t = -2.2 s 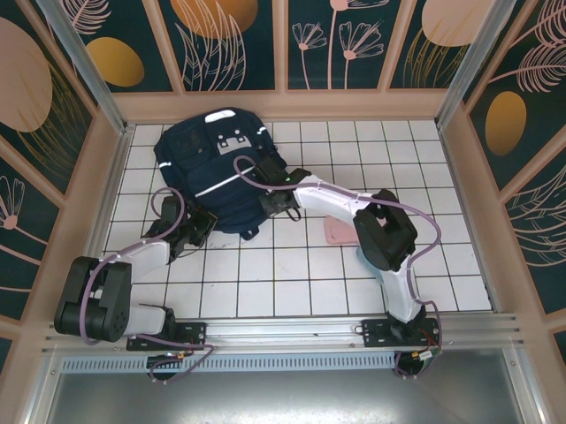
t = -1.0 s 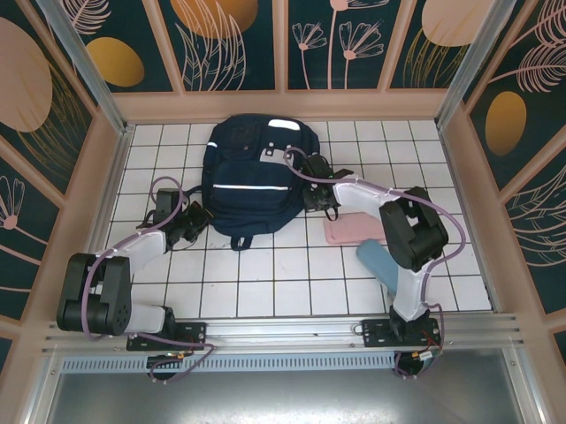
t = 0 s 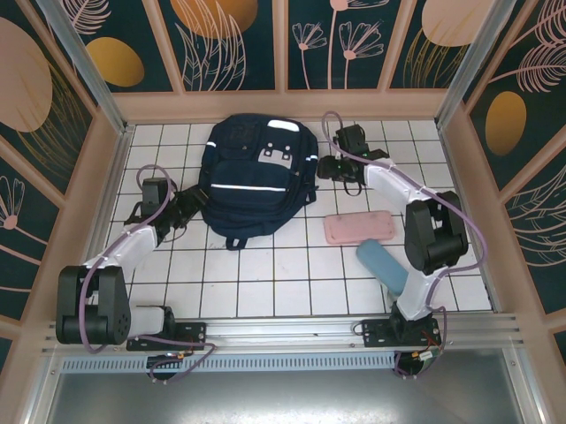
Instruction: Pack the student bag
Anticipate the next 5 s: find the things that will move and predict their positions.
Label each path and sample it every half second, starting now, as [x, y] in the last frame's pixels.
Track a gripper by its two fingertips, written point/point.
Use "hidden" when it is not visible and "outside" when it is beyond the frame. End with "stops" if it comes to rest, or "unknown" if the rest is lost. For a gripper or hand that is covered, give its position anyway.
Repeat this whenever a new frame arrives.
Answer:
left gripper: [204, 191]/[209, 198] [206, 187]/[210, 194] [206, 187]/[210, 194] [215, 185]/[218, 192] [223, 182]/[225, 190] [228, 183]/[230, 191] [228, 183]/[230, 191] [228, 184]/[230, 192] [226, 186]/[228, 193] stops
right gripper: [318, 165]/[318, 176] [293, 162]/[294, 171] [287, 166]/[291, 176] [287, 167]/[291, 177] [287, 169]/[292, 178] [285, 169]/[289, 178] [285, 164]/[289, 174] [281, 154]/[285, 163] [287, 159]/[291, 168] [292, 163]/[295, 172] [291, 165]/[294, 173]

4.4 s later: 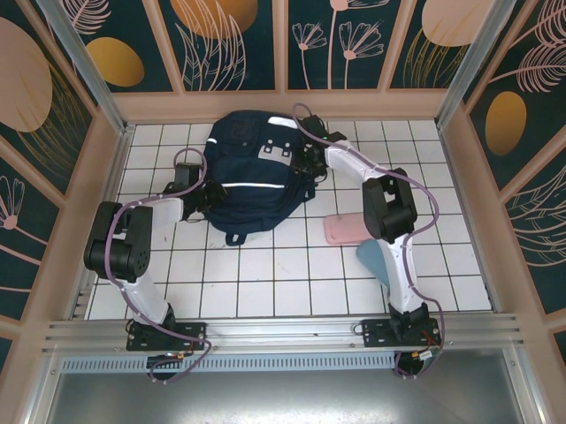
right gripper: [292, 163]/[295, 171] [291, 164]/[294, 173] [290, 166]/[293, 175] [289, 167]/[293, 175] [288, 166]/[292, 174] [288, 164]/[291, 172] [289, 163]/[292, 172] [291, 165]/[294, 173] [294, 167]/[297, 174] [301, 159]/[303, 167] [303, 150]/[304, 158]

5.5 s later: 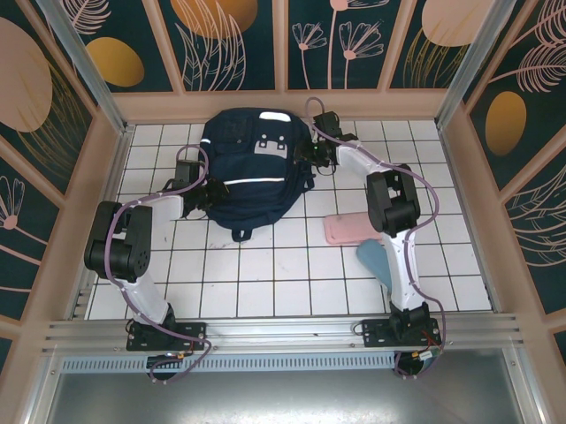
left gripper: [225, 185]/[228, 193] [225, 185]/[228, 193] [225, 185]/[228, 193] [227, 185]/[229, 193] [227, 185]/[229, 193] [228, 185]/[231, 193] [234, 185]/[237, 194] [250, 192]/[253, 201] [260, 198]/[262, 207] stops
right gripper: [295, 152]/[297, 160] [298, 153]/[299, 161] [293, 176]/[296, 184] [290, 181]/[295, 190] [293, 168]/[297, 177] [291, 157]/[295, 166] [291, 161]/[296, 170] [292, 164]/[298, 172] [293, 167]/[300, 175] [295, 169]/[301, 177] [298, 177]/[302, 186]

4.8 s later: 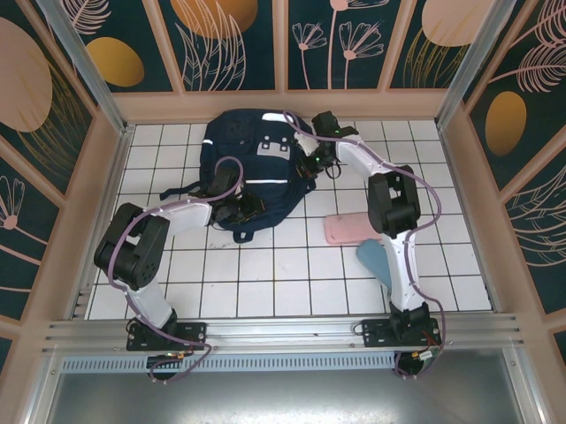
navy blue backpack: [255, 170] [264, 167] stops
left gripper: [262, 201]/[264, 209] [264, 199]/[266, 208] [267, 196]/[269, 205] [267, 194]/[269, 203] [274, 199]/[276, 207] [280, 205]/[282, 214] [282, 204]/[284, 213] [279, 206]/[281, 215] [284, 205]/[286, 213] [291, 202]/[293, 210] [297, 201]/[298, 208]
right gripper: [296, 170]/[302, 178] [300, 188]/[302, 198] [275, 213]/[277, 223] [288, 194]/[289, 206] [294, 183]/[296, 193] [295, 182]/[297, 192] [290, 193]/[293, 204] [283, 199]/[285, 210] [292, 193]/[293, 204] [306, 184]/[304, 194] [316, 178]/[313, 187]

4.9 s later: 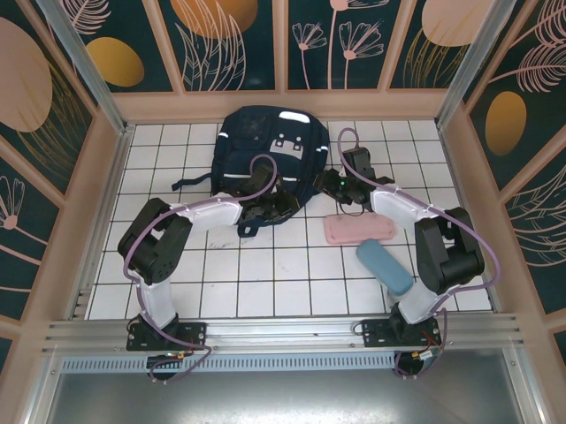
navy blue backpack: [267, 166] [267, 166] [266, 166] [266, 167] [265, 167] [264, 167] [263, 167] [262, 166] [265, 166] [276, 168] [279, 168]
left gripper: [297, 201]/[299, 208] [294, 202]/[296, 209] [288, 192]/[290, 201] [285, 193]/[287, 201] [284, 195]/[286, 203] [283, 196]/[285, 204] [281, 197]/[283, 205] [275, 196]/[277, 204] [256, 201]/[258, 208] [238, 196]/[239, 203] [237, 188]/[238, 194]
right gripper: [317, 178]/[313, 186] [315, 178]/[312, 187] [305, 175]/[312, 189] [296, 175]/[307, 191] [290, 175]/[302, 191] [288, 178]/[298, 192] [285, 177]/[293, 190] [281, 174]/[288, 186] [288, 175]/[292, 181] [304, 169]/[307, 175] [298, 164]/[300, 173]

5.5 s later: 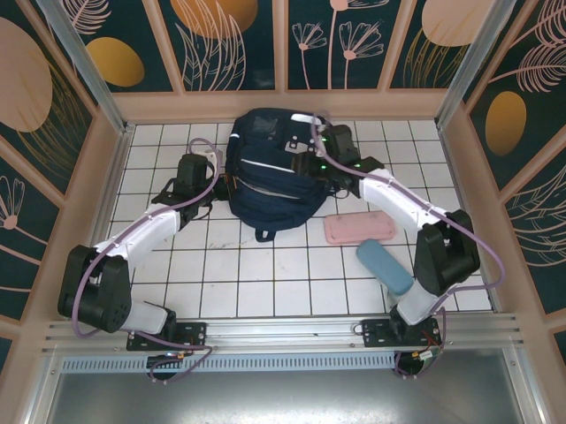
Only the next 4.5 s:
navy blue backpack: [281, 169] [281, 169] [281, 169] [281, 169] [280, 171] [282, 178] stops
left gripper: [235, 179]/[236, 185] [235, 179]/[236, 185] [234, 178]/[235, 184] [234, 177]/[235, 183] [231, 173]/[232, 179] [234, 165]/[236, 171] [234, 153]/[236, 160] [221, 135]/[227, 150] [218, 153]/[225, 169] [228, 155]/[235, 170]
right gripper: [293, 159]/[293, 171] [253, 181]/[260, 193] [249, 187]/[261, 197] [251, 191]/[265, 199] [261, 193]/[274, 199] [268, 192]/[282, 202] [270, 189]/[284, 200] [273, 178]/[287, 193] [336, 191]/[333, 205] [362, 215]/[376, 227]

